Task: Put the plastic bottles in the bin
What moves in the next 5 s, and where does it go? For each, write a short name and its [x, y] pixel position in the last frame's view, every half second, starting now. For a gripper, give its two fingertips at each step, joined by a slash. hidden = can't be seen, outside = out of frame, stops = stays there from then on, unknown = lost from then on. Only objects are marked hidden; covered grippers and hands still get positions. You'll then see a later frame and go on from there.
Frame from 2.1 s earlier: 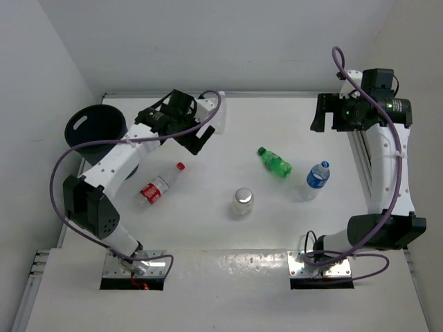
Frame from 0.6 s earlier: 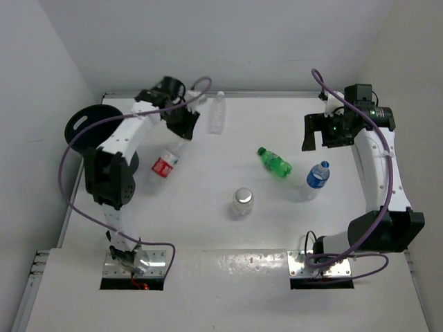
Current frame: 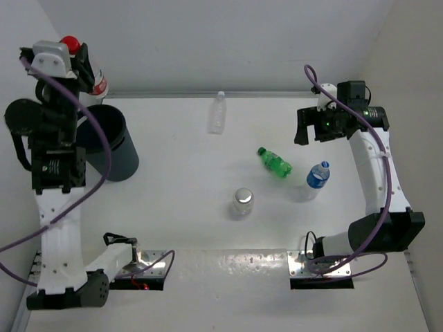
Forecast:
red-labelled plastic bottle: [90, 73] [92, 106] [93, 140] hidden hidden hidden hidden hidden hidden hidden hidden
clear unlabelled plastic bottle: [217, 113] [217, 113] [217, 113] [217, 113] [217, 113] [217, 113] [230, 103] [246, 90] [257, 99] [252, 127] [243, 142]
robot's left gripper: [68, 41]/[85, 43] [68, 81]/[81, 81] [86, 69]/[114, 71] [203, 80]/[224, 86] [207, 123]/[226, 127] [207, 126]/[217, 128] [222, 96]/[227, 101] [243, 121]/[246, 128] [238, 127]/[246, 140] [202, 102]/[208, 116] [226, 112]/[229, 128]
robot's right gripper: [297, 140]/[320, 135] [289, 135]/[312, 131] [286, 136]/[308, 132] [292, 139]/[314, 139] [291, 144]/[313, 145] [284, 138]/[304, 141] [258, 105]/[268, 105] [241, 101]/[249, 98] [238, 103]/[243, 102] [243, 139]/[249, 129] [231, 156]/[235, 144]

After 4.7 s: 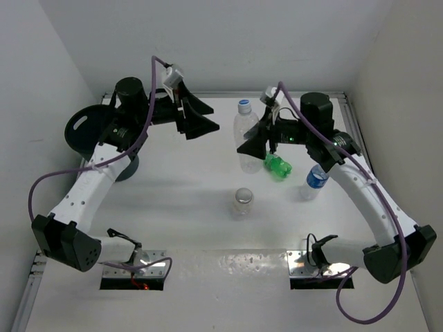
clear unlabelled plastic bottle: [248, 138] [241, 144] [198, 135] [127, 116] [81, 114] [105, 134] [112, 146] [114, 144] hidden hidden [113, 145]
blue-labelled plastic bottle: [316, 181] [316, 181] [316, 181] [316, 181] [316, 181] [316, 181] [315, 181] [309, 177] [284, 145] [258, 158] [242, 166]
robot's left gripper: [212, 110]/[217, 125] [230, 112]/[233, 128] [236, 114]/[237, 120] [110, 58]/[118, 58] [57, 83]/[65, 81] [78, 102]/[99, 98] [85, 101]/[107, 100] [89, 101]/[111, 102] [167, 98]/[175, 116] [237, 131]/[233, 154] [250, 137]/[249, 146]
robot's right gripper: [238, 147]/[243, 137] [230, 156]/[234, 144] [229, 157]/[234, 143] [273, 126]/[291, 116] [303, 138]/[328, 133] [306, 159]/[330, 157] [303, 178]/[325, 175] [301, 180]/[316, 177] [282, 148]/[290, 141] [239, 176]/[242, 166] [238, 174]/[241, 163]

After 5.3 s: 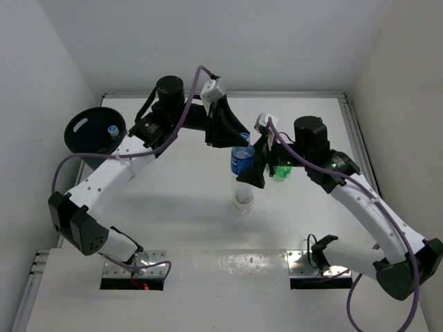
clear unlabelled plastic bottle: [113, 145] [114, 145] [114, 145] [115, 146] [116, 149] [115, 154] [115, 154] [115, 154] hidden hidden hidden
blue-labelled plastic bottle: [242, 166] [195, 151] [144, 139] [94, 128] [103, 127] [108, 139] [112, 141] [113, 142] hidden [112, 142] [112, 142]
green plastic bottle: [276, 163] [276, 163] [276, 163] [276, 163] [276, 163] [276, 163] [276, 162] [272, 156] [233, 137] [218, 143] [214, 136]
robot's left gripper: [247, 133]/[246, 141] [107, 34]/[116, 37] [35, 71]/[45, 70] [66, 100]/[74, 99] [90, 105]/[98, 106] [89, 116]/[111, 117] [74, 73]/[102, 82] [122, 91]/[140, 105] [201, 108]/[205, 126] [209, 109]/[212, 121] [206, 115]/[208, 119]
robot's right gripper: [237, 176]/[245, 154] [264, 140]/[279, 129] [268, 143]/[284, 136] [268, 148]/[284, 142] [270, 149]/[285, 143] [275, 152]/[289, 146] [268, 166]/[282, 156] [269, 165]/[277, 158] [214, 149]/[218, 136] stops

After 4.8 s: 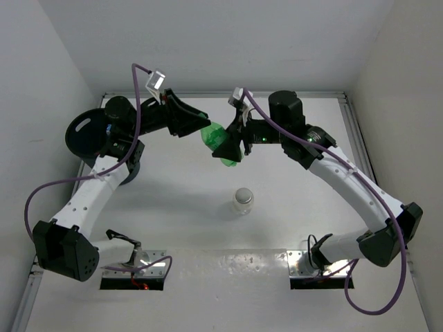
red-labelled plastic bottle: hidden hidden [104, 159] hidden [100, 183] [102, 185] [102, 185] [102, 185] [102, 185] [102, 185] hidden
clear unlabelled plastic bottle: hidden hidden [115, 154] [116, 159] [112, 178] [113, 179] [113, 179] [113, 179] [113, 179] [113, 179] hidden
blue-labelled plastic bottle: [112, 142] hidden [112, 142] [113, 147] [113, 163] [115, 165] [115, 165] [115, 165] [115, 165] [115, 165] hidden
green plastic bottle: [219, 141] [204, 127] [104, 97] [89, 142] [93, 152] [101, 154] [101, 155] [101, 155] [101, 155] [101, 155] hidden
clear jar with silver lid: [242, 202] [242, 202] [242, 202] [242, 202] [242, 202] [242, 202] [242, 202] [242, 202] [241, 200] [234, 190] [221, 175]
dark grey bin: [103, 147] [103, 147] [103, 147] [103, 153] [101, 169] stops
robot's left gripper: [206, 115]/[208, 120] [186, 100]/[189, 103] [65, 82]/[75, 82] [74, 129]/[82, 128] [80, 133]/[90, 134] [81, 123]/[101, 126] [80, 111]/[100, 115] [87, 102]/[108, 111] [101, 101]/[120, 110] [128, 104]/[142, 117] [190, 133]/[197, 155]
robot's right gripper: [212, 151]/[217, 139] [216, 147]/[228, 128] [248, 151]/[262, 137] [252, 170]/[265, 156] [253, 174]/[266, 160] [256, 183]/[266, 166] [254, 209]/[260, 187] [245, 213]/[251, 192] [238, 209]/[242, 192] [230, 198]/[233, 183] [219, 188]/[220, 170]

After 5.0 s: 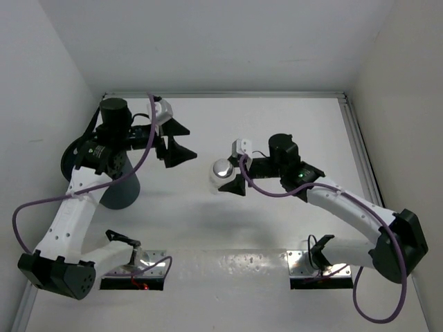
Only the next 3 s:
clear jar with silver lid: [221, 175] [220, 178] [218, 177] [213, 173] [185, 141] [133, 105] [99, 144]
robot's left gripper: [189, 132]/[196, 154] [211, 149]/[213, 173] [219, 157]/[220, 181] [220, 161]/[221, 176] [186, 118]/[192, 131] [96, 72]/[116, 77] [67, 121]/[88, 123]
robot's right gripper: [218, 186]/[219, 168] [219, 191]/[221, 174] [216, 186]/[218, 168] [215, 188]/[217, 171] [224, 172]/[232, 148] [230, 175]/[239, 152] [233, 182]/[241, 159]

